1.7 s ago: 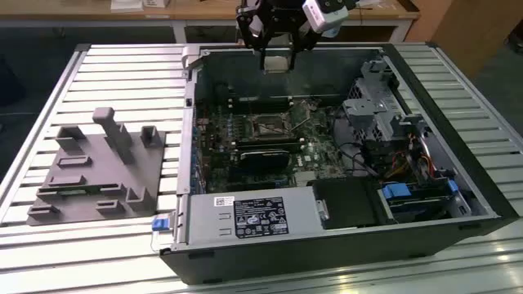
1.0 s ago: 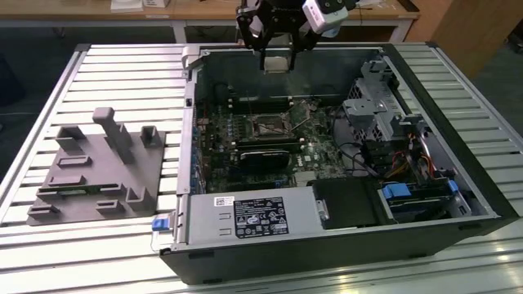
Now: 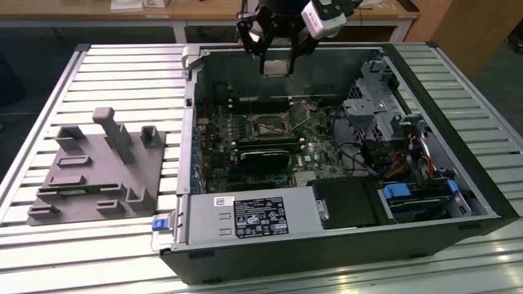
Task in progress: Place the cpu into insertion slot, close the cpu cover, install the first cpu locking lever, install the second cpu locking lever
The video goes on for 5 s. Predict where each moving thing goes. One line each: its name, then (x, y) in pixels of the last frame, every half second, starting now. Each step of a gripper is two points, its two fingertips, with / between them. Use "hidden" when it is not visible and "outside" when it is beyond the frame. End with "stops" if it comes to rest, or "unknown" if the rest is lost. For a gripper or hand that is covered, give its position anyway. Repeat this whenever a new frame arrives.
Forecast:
silver square CPU: (275, 69) (275, 70) (275, 73) (275, 75) (274, 78) (274, 80) (274, 83) (274, 85) (274, 88) (273, 90) (273, 93)
gripper: (287, 78)/(263, 78) (287, 80)/(263, 80) (286, 82)/(263, 82) (286, 84)/(263, 84) (286, 87)/(263, 87) (285, 89)/(263, 89) (285, 91)/(262, 91) (285, 93)/(262, 93) (284, 95)/(262, 96) stops

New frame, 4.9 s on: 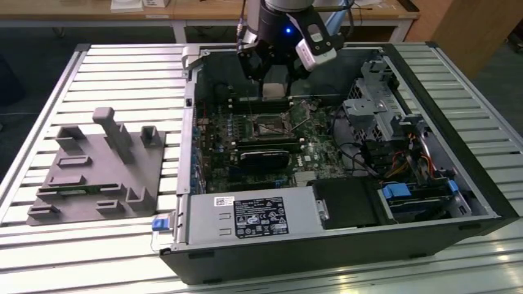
silver square CPU: (273, 92) (273, 95) (273, 97) (273, 99) (273, 102) (273, 104) (272, 106) (271, 108) (271, 110) stops
gripper: (284, 99)/(262, 99) (284, 101)/(262, 101) (283, 103)/(262, 104) (283, 106)/(262, 106) (283, 108)/(261, 108) (282, 110)/(261, 111) (281, 112)/(261, 113) (281, 114)/(260, 114) stops

